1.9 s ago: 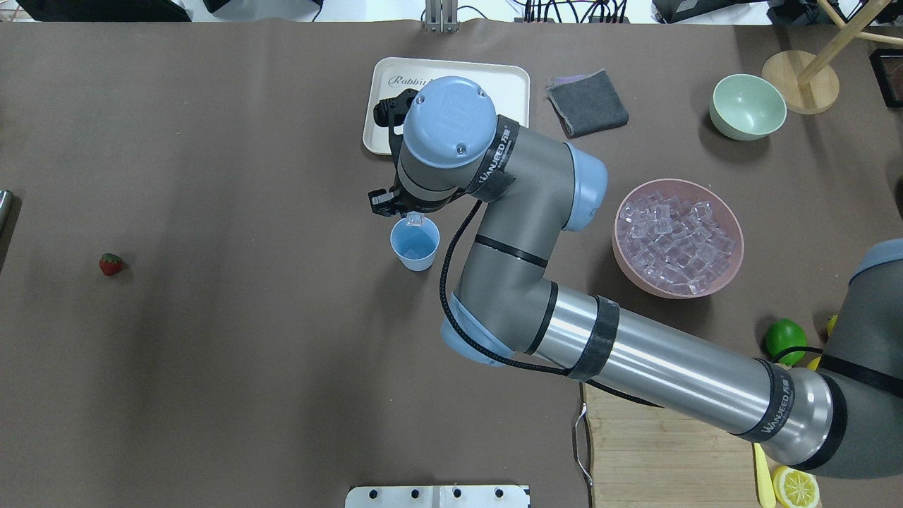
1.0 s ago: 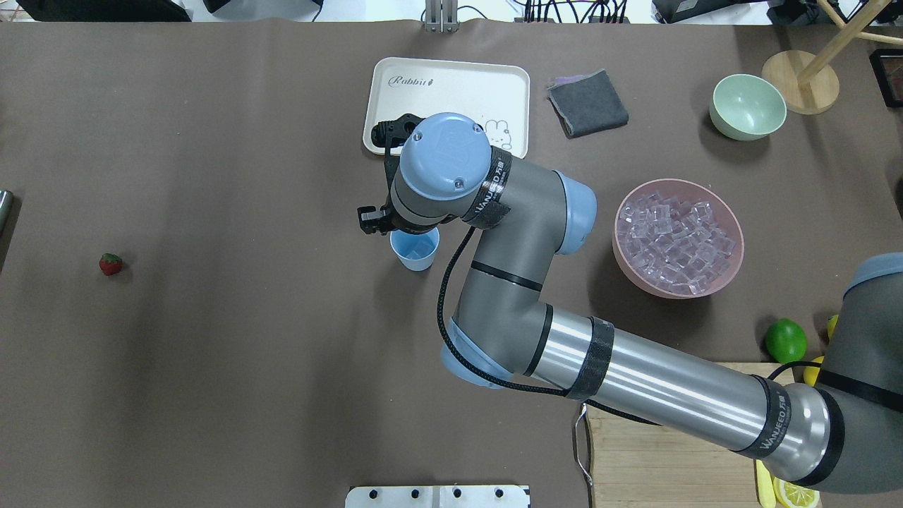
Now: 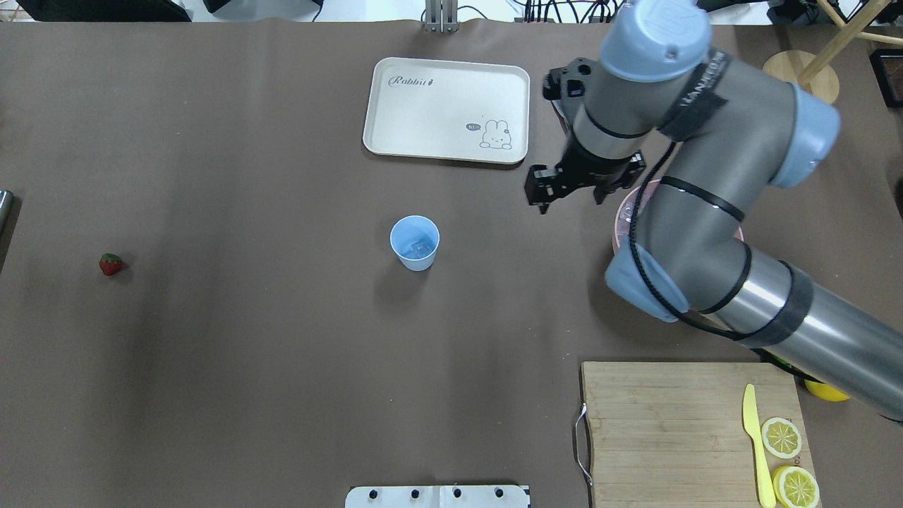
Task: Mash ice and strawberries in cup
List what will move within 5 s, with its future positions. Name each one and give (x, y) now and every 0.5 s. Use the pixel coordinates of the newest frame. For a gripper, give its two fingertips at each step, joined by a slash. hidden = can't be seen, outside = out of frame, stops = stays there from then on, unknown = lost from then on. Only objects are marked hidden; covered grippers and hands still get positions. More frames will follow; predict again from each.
robot's right gripper: (545, 209)/(595, 200) (634, 220)/(684, 209) (658, 231)/(707, 214) (662, 230)/(710, 211) (670, 244)/(721, 229) (670, 259)/(722, 244) (659, 260)/(710, 244) (651, 254)/(701, 237) (654, 251)/(702, 234) (658, 252)/(706, 233) (671, 262)/(718, 242)

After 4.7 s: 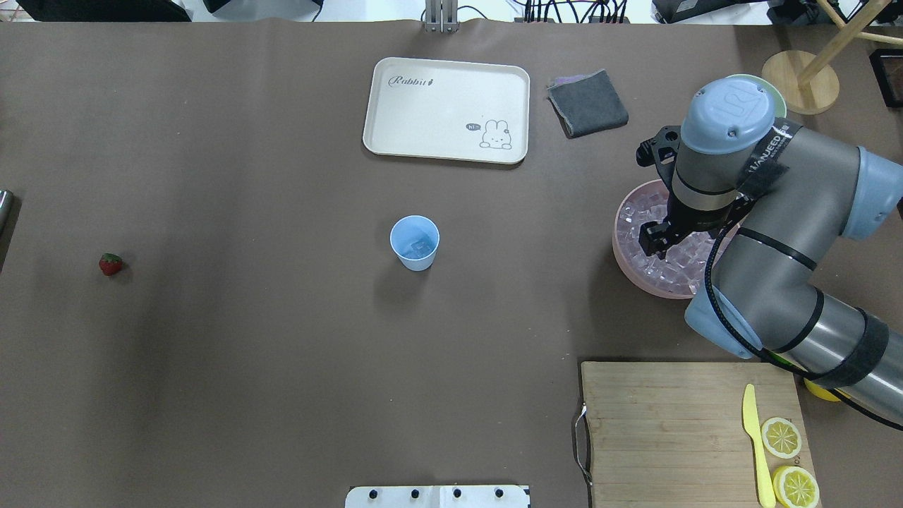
robot's right gripper: (664, 256)/(711, 236) (671, 267)/(718, 247) (672, 273)/(710, 256) (677, 273)/(707, 260) (683, 273)/(712, 258) (689, 277)/(717, 261) (693, 276)/(715, 261) (689, 275)/(710, 259) (686, 278)/(707, 262) stops

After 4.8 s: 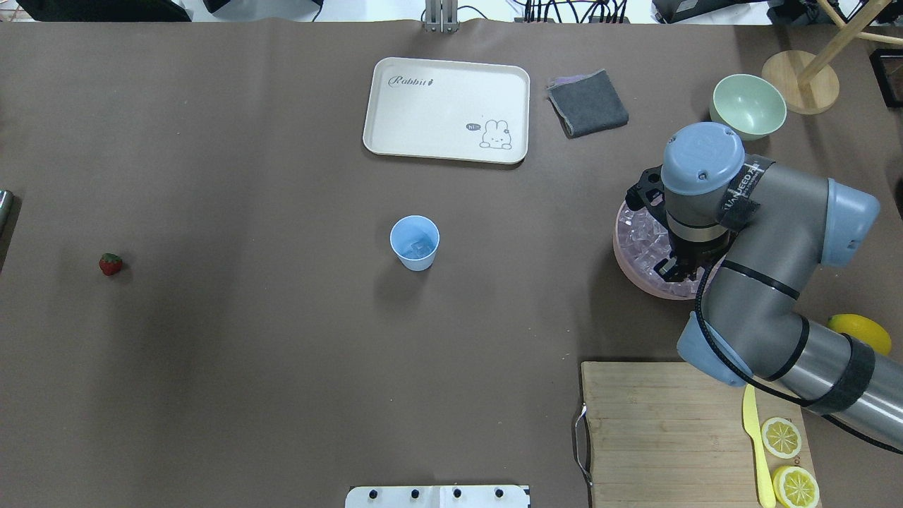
clear ice cube: (687, 275) (689, 267) (684, 254) (666, 240) (620, 226) (517, 216) (439, 207) (421, 214) (409, 223) (407, 234) (410, 246)
robot's right gripper: (689, 277)/(704, 266) (693, 271)/(703, 263) (691, 258)/(702, 250) (672, 243)/(684, 236) (630, 230)/(642, 223) (528, 222)/(541, 216) (444, 207)/(456, 202) (415, 212)/(427, 207) (404, 224)/(418, 218) (389, 229)/(437, 210) (447, 212)/(497, 191)

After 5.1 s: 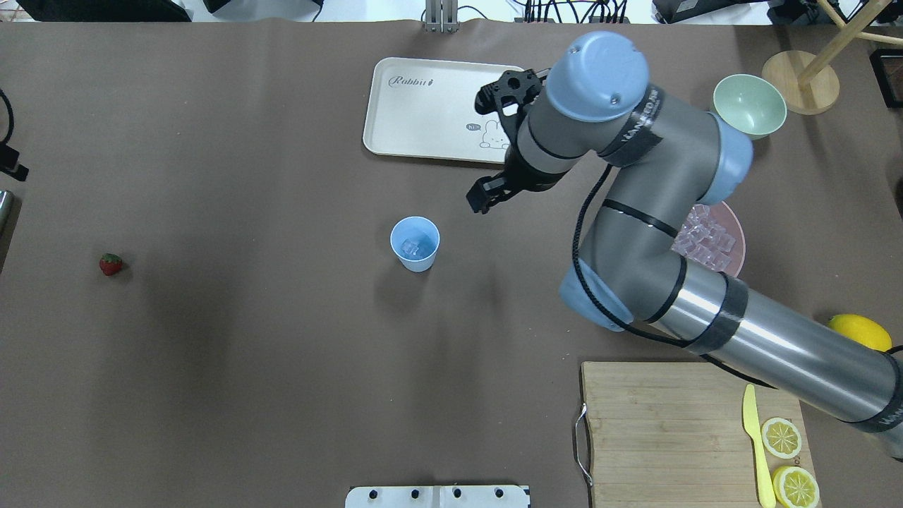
red strawberry: (110, 264) (110, 264) (110, 264) (110, 264) (110, 264) (110, 264) (119, 257) (152, 228) (206, 207) (300, 207) (371, 211)
robot's left gripper: outside/(22, 175) (60, 208)/(108, 215) (81, 248)/(123, 258) (90, 260)/(129, 272) (102, 263)/(127, 272) (108, 262)/(122, 268) (116, 253)/(129, 260) (155, 221)/(170, 228) (243, 193)/(261, 199) (314, 202)/(332, 210) (361, 207)/(377, 215)
robot's right gripper: (467, 210)/(516, 188) (569, 189)/(616, 166) (608, 178)/(654, 155) (621, 178)/(667, 154) (721, 163)/(763, 134) (896, 149)/outside outside outside outside outside outside

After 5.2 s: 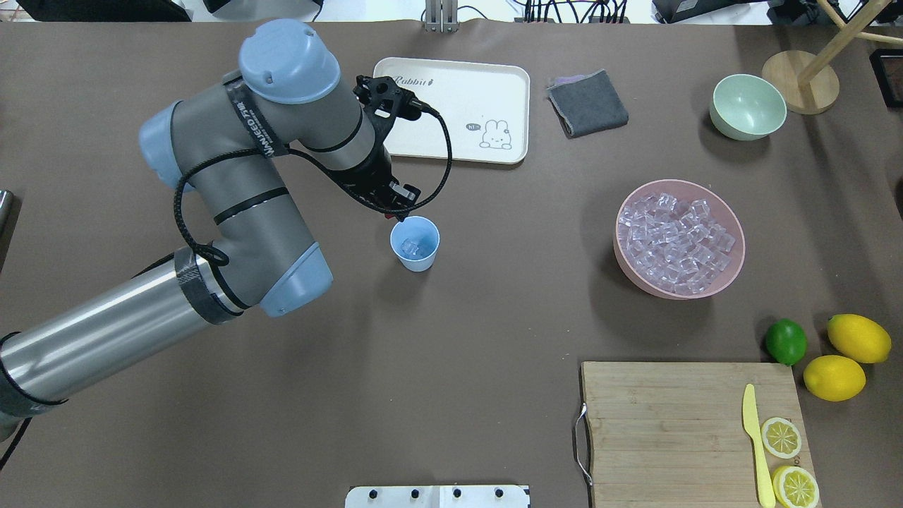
red strawberry: (398, 213) (419, 225) (421, 239) (420, 249) stops
robot's left gripper: (386, 208)/(402, 216) (405, 225)/(422, 232) (408, 227)/(433, 237) (366, 210)/(414, 223) (267, 189)/(310, 201) (127, 171)/(168, 185) (18, 158)/(64, 166) outside/(25, 165) outside/(8, 147) outside outside

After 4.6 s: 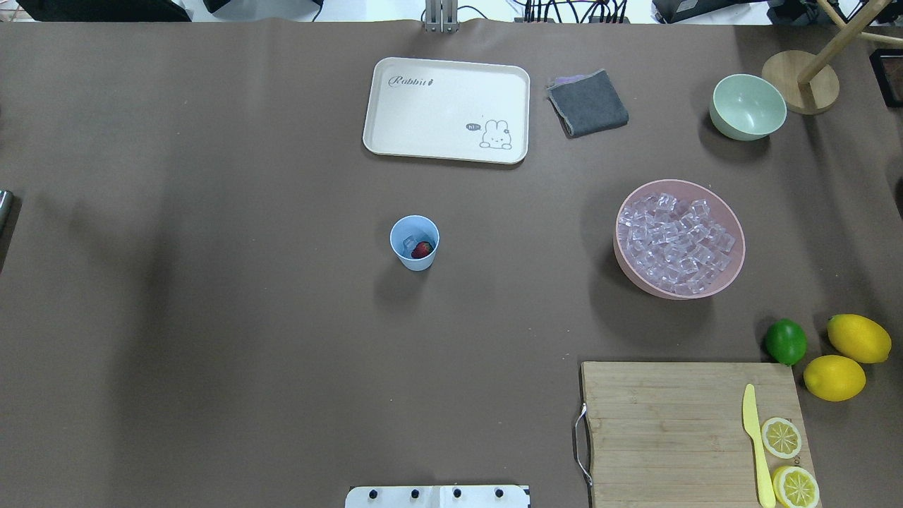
steel muddler with black tip: (3, 226) (3, 226) (3, 226) (3, 226) (3, 226) (3, 226) (3, 226) (5, 225) (10, 222) (76, 162) (171, 103)
robot's left gripper: outside outside outside outside/(0, 179) outside/(20, 188) outside/(19, 195) outside/(23, 207) (3, 212)/(21, 213) (28, 184)/(42, 186) (105, 95)/(119, 98) (223, 47)/(234, 52)

